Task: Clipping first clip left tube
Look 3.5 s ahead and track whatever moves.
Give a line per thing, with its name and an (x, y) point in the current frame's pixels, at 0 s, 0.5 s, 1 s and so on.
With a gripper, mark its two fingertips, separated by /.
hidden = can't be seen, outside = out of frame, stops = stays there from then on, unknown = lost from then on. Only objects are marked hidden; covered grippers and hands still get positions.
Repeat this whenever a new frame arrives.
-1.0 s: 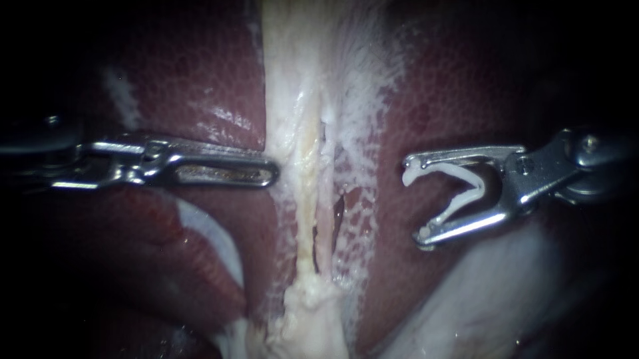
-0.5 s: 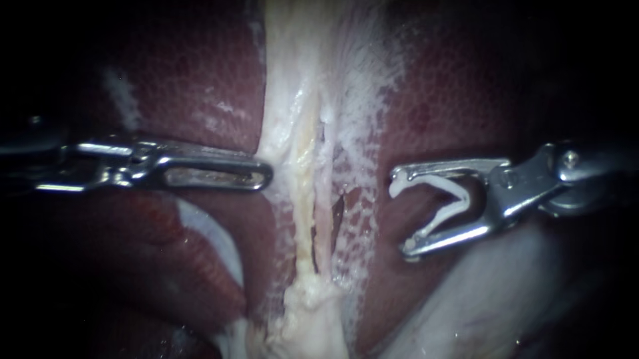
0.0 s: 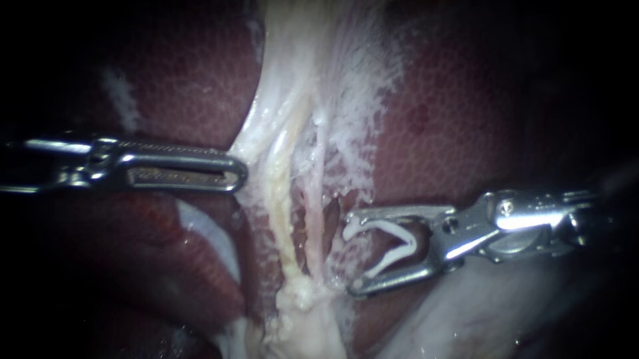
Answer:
white surgical clip: (380, 251) (351, 254) (324, 258) (304, 267) (285, 276) (268, 279) (268, 268) (272, 262)
right gripper: (346, 218)/(349, 291) (319, 224)/(321, 293) (293, 231)/(294, 296) (275, 241)/(276, 304) (257, 251)/(258, 312) (241, 257)/(241, 313) (243, 265)/(237, 282) (246, 261)/(241, 275)

